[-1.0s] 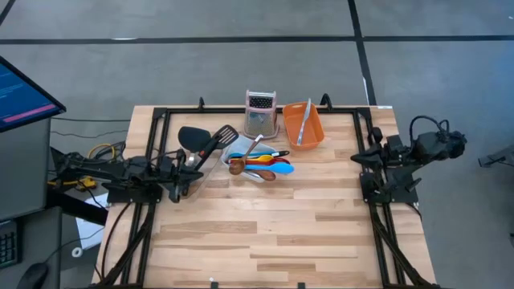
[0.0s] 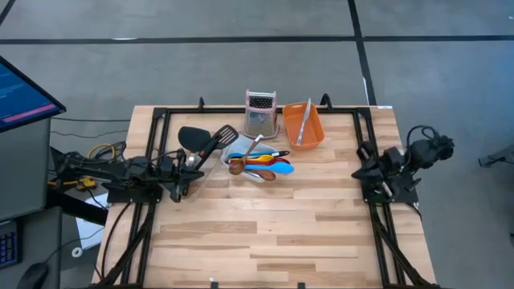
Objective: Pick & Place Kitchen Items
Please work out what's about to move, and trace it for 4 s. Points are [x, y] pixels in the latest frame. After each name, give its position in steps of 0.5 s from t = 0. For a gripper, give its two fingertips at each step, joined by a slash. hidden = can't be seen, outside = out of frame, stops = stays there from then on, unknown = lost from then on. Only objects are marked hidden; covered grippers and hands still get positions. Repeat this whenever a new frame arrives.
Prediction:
robot's right gripper: [353, 174]/[353, 174] [338, 192]/[338, 192] stops

